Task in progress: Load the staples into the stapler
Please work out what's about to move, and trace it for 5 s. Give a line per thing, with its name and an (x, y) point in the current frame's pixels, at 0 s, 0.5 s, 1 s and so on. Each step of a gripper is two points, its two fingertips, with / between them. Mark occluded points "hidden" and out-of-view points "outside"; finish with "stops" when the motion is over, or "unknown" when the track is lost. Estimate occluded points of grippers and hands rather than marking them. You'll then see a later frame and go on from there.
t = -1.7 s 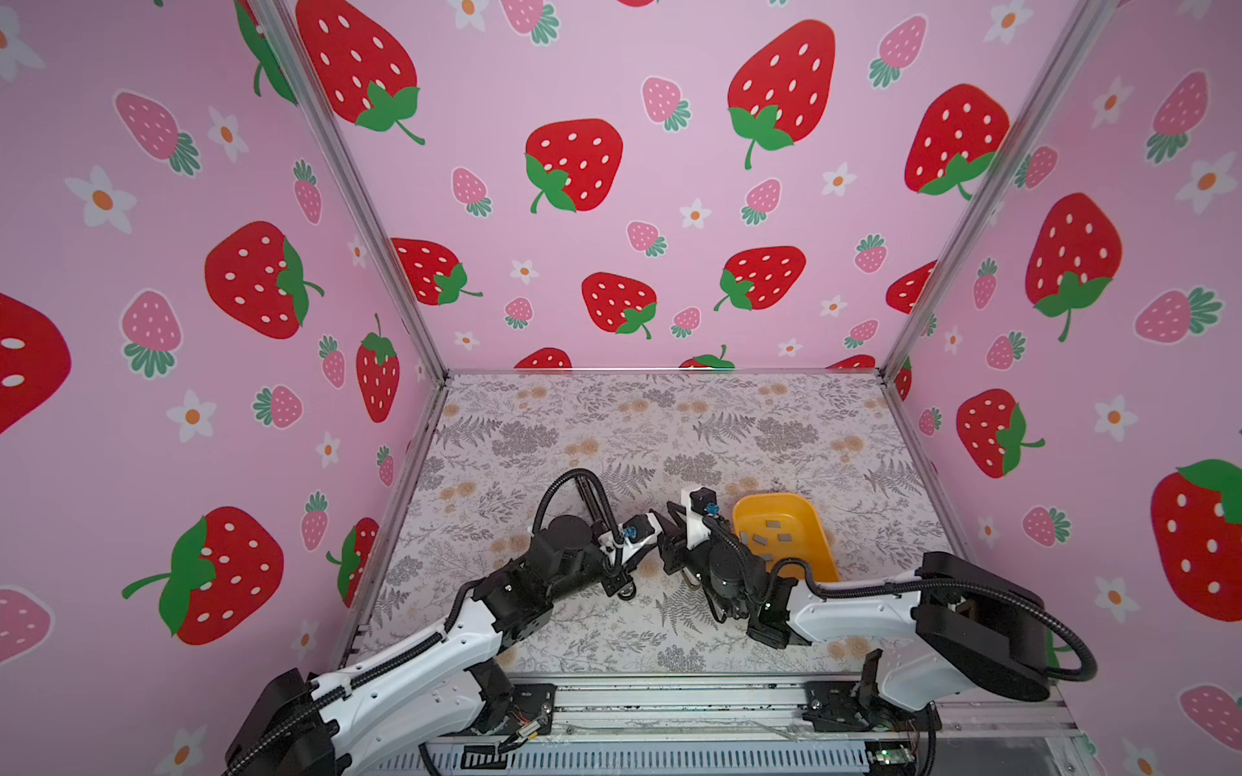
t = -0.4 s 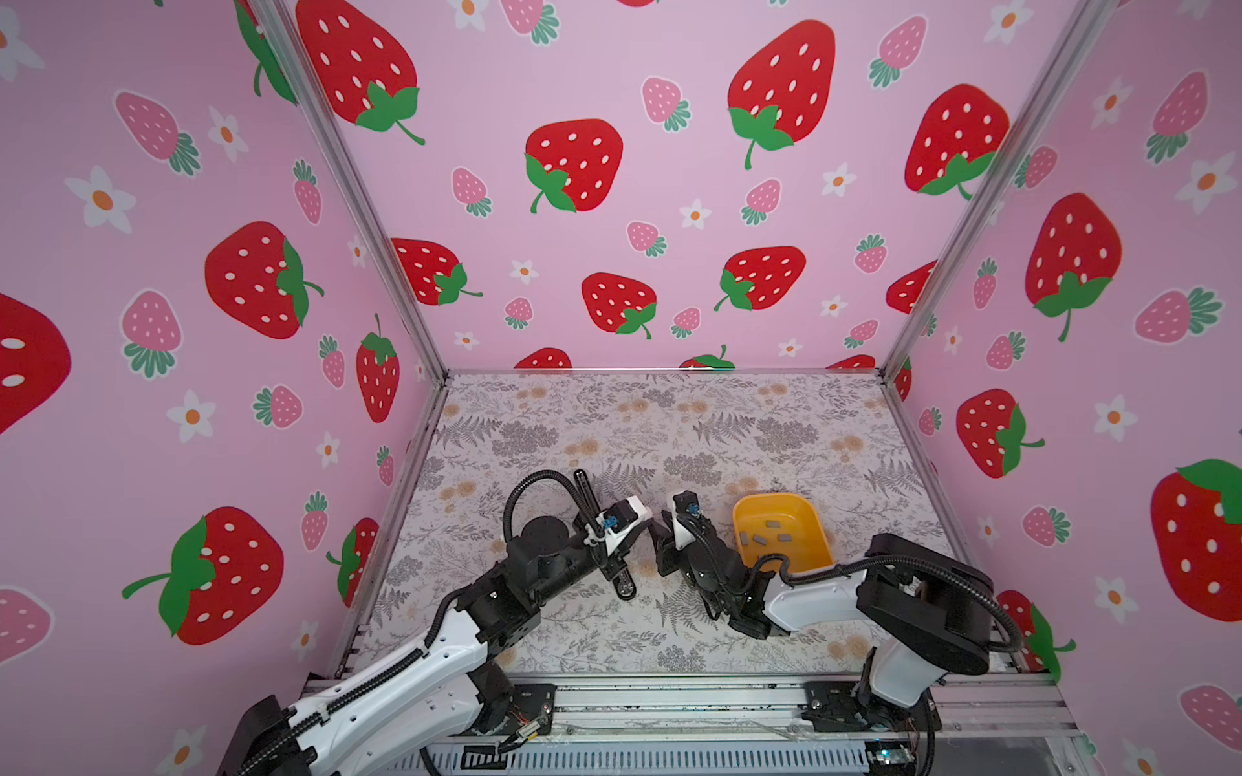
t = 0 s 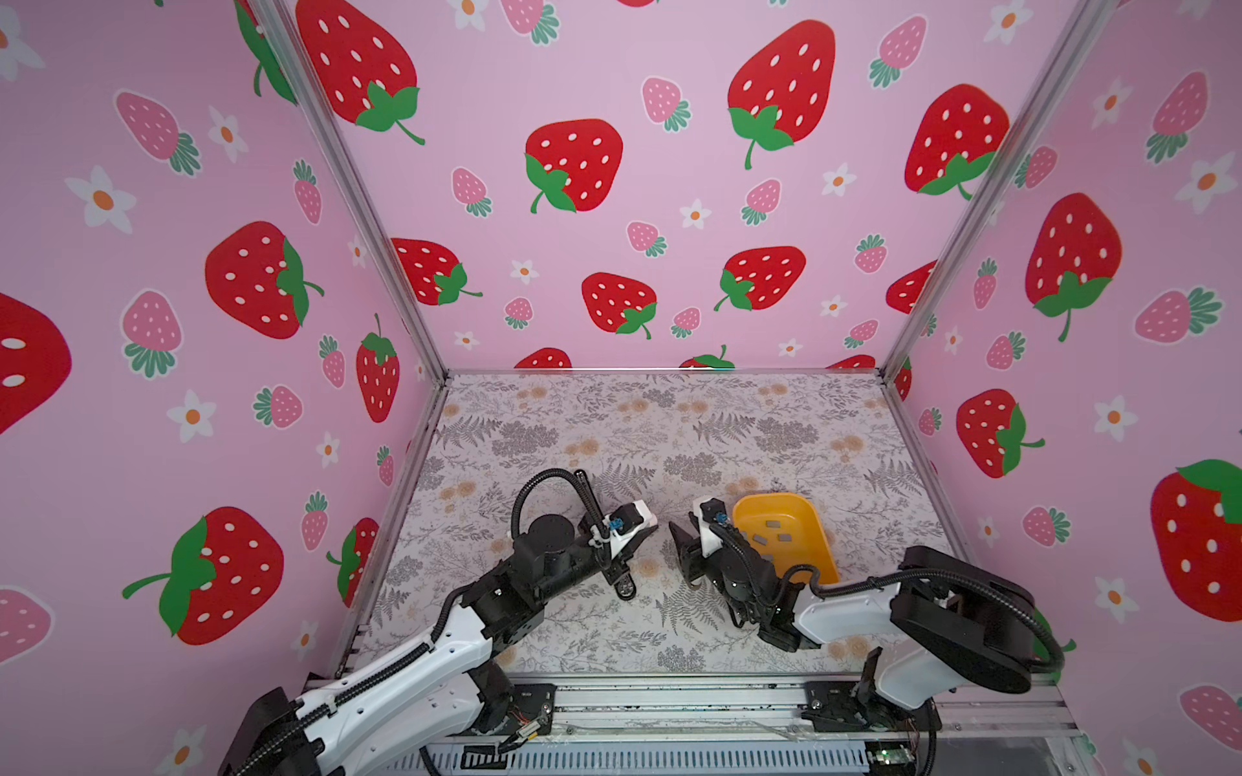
small pink stapler: (648, 514) (655, 521) (663, 532) (671, 549) (673, 553) (674, 543) (675, 526) hidden hidden hidden hidden
left gripper: (644, 514)/(654, 526) (653, 523)/(663, 538) (661, 536)/(670, 549) (670, 553)/(675, 566) (669, 552)/(677, 575) (648, 526)/(668, 561) (587, 499)/(628, 522) (531, 510)/(573, 512) (509, 515)/(552, 510) stops
right gripper: (670, 522)/(691, 512) (673, 551)/(701, 519) (670, 578)/(696, 528) (652, 588)/(670, 543) (653, 583)/(668, 552) (660, 556)/(671, 541) (655, 533)/(671, 524) (638, 536)/(651, 529) (629, 541)/(641, 535) stops

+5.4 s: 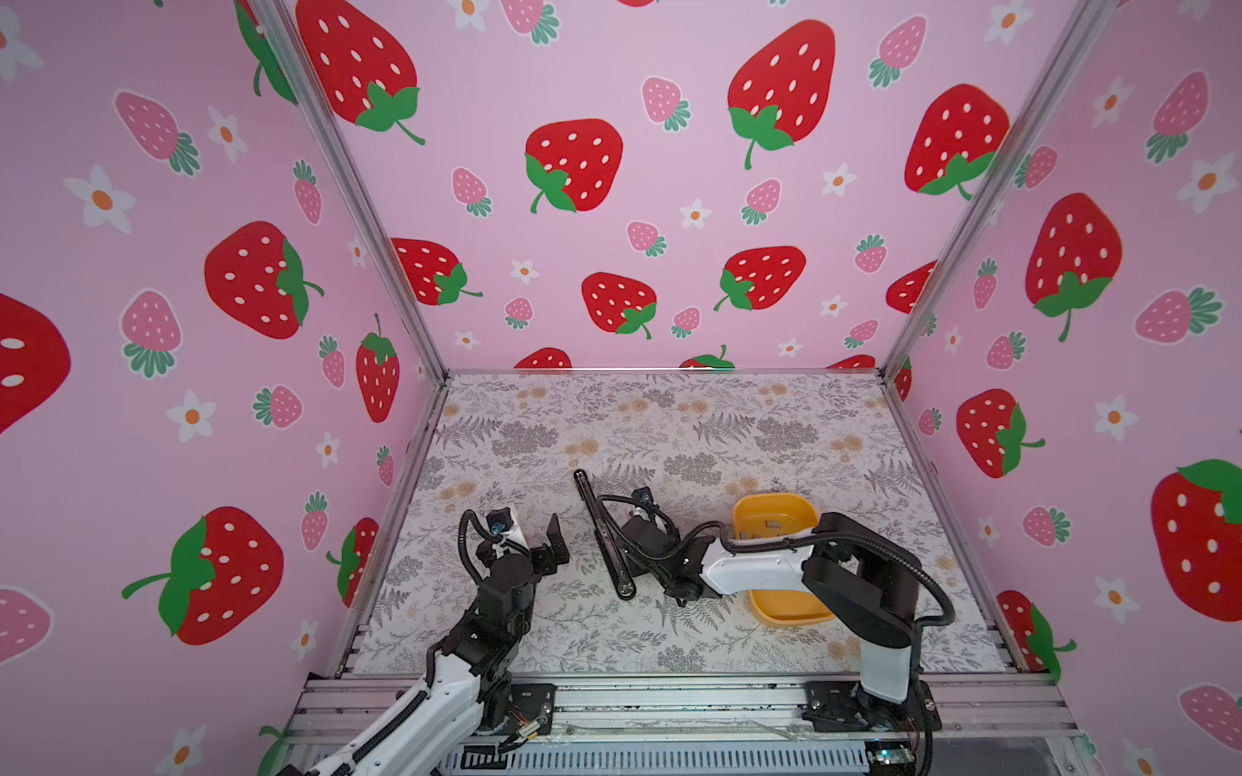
small beige stapler: hidden hidden (689, 568) (689, 568) (689, 568) (689, 568) (687, 565) (679, 551) (674, 542) stops
left gripper: (510, 516)/(555, 512) (562, 510)/(600, 525) (614, 504)/(645, 539) (675, 532)/(682, 588) (691, 541)/(685, 595) (694, 554)/(689, 589) (690, 557)/(687, 576) (680, 544)/(679, 562) (672, 536)/(673, 554) (666, 534)/(669, 552) (662, 533)/(668, 550)
right gripper: (625, 543)/(646, 537) (696, 523)/(720, 518) (766, 503)/(794, 499) (802, 499)/(834, 495) (798, 501)/(829, 497) (798, 501)/(829, 497) (798, 501)/(829, 497) (798, 501)/(829, 497) (773, 503)/(804, 497) (720, 507)/(753, 498) (686, 515)/(715, 502)

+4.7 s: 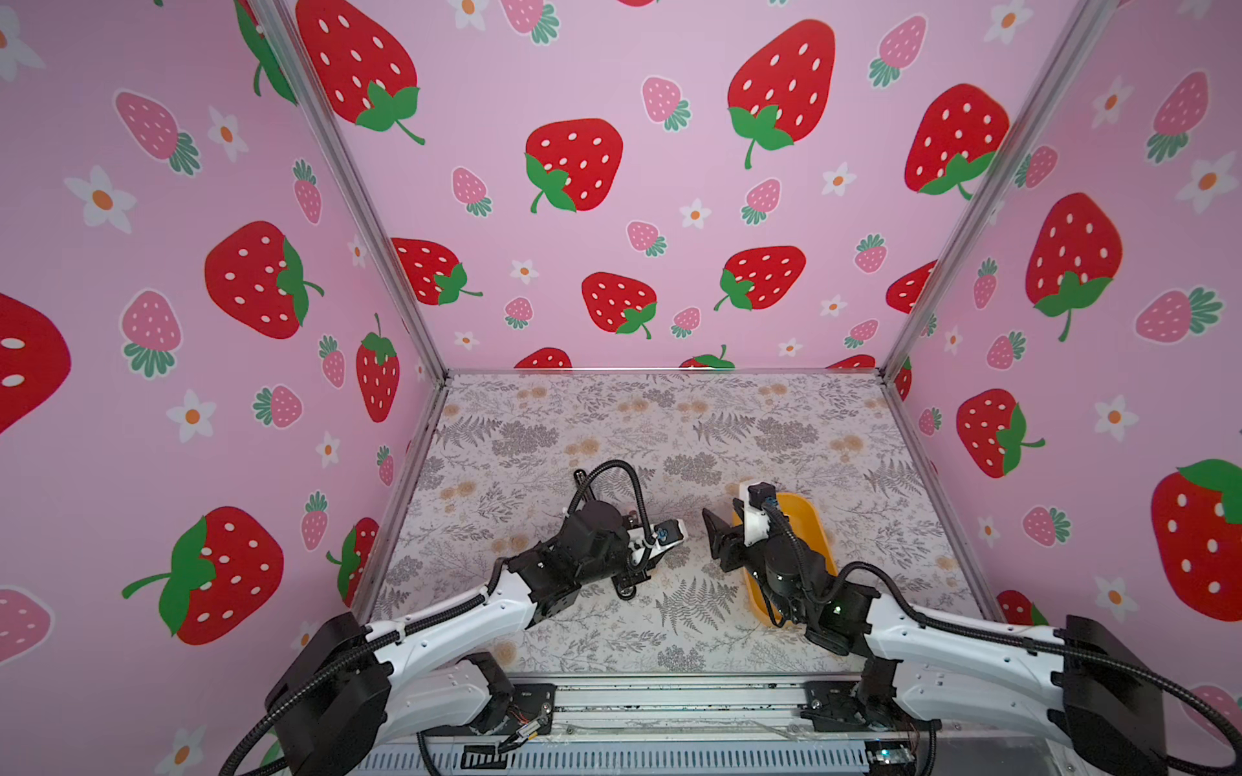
right gripper: (702, 508)/(736, 499) (677, 518)/(704, 504) (677, 515)/(704, 506) (674, 517)/(700, 510) (670, 521)/(695, 513) (674, 529)/(696, 520) (679, 538)/(700, 525) (691, 534)/(718, 524) (699, 541)/(725, 527) (690, 559)/(703, 539) (677, 562)/(683, 549)

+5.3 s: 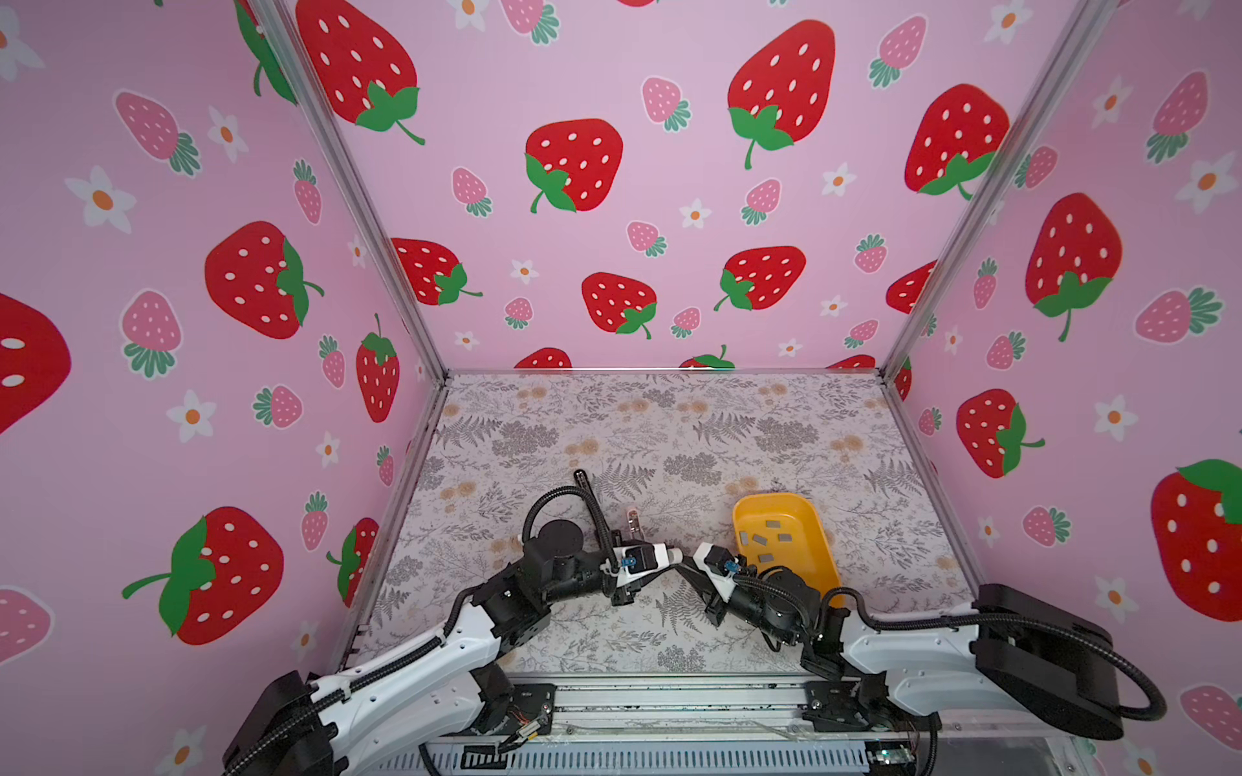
small beige stapler: (673, 555) (673, 557) (675, 570) (675, 576) (675, 574) (679, 544) (675, 525) (676, 524) hidden hidden hidden
left gripper: (666, 553)/(671, 566) (666, 555)/(671, 568) (670, 568)/(675, 582) (669, 573)/(675, 590) (668, 563)/(675, 594) (630, 508)/(662, 556) (571, 497)/(611, 516) (529, 504)/(569, 504) stops
right gripper: (673, 566)/(681, 555) (675, 576)/(689, 555) (660, 594)/(675, 557) (653, 599)/(668, 567) (658, 592)/(668, 572) (661, 558)/(676, 545) (662, 532)/(676, 523) (667, 530)/(679, 523) (667, 536)/(681, 530) stops

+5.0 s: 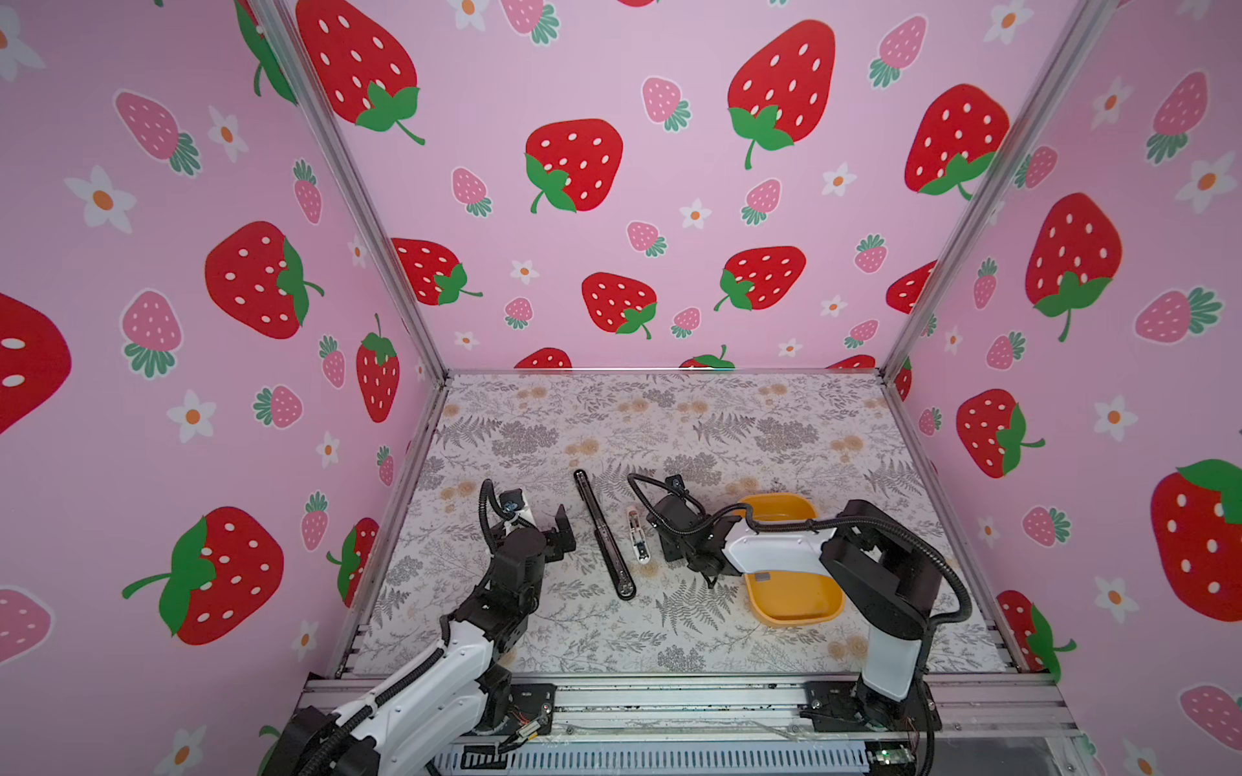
right gripper: (662, 537)/(685, 532) (689, 524)/(710, 518) (727, 523)/(745, 518) (753, 533)/(768, 529) (760, 541)/(773, 537) (761, 542)/(773, 538) (757, 543)/(771, 539) (759, 543)/(772, 539) (760, 543)/(772, 539) (754, 541)/(766, 537) (748, 538)/(761, 534)

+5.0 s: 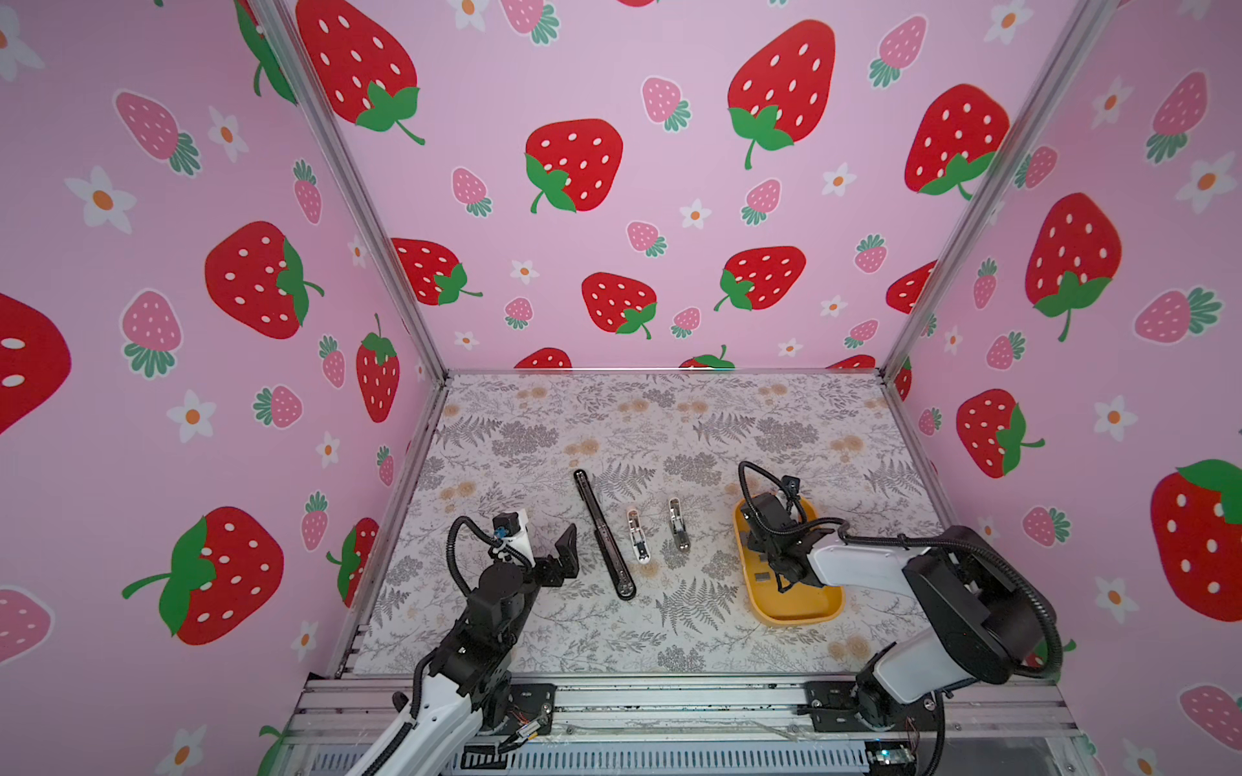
right gripper: (747, 537)/(761, 533) (753, 539)/(765, 535) (753, 539)/(765, 535) (759, 541)/(769, 537) (758, 541)/(767, 537) (757, 541)/(766, 537) (757, 541)/(765, 537) (757, 540)/(765, 536) (752, 530)/(760, 527) (718, 512)/(726, 508) (653, 519)/(660, 516)

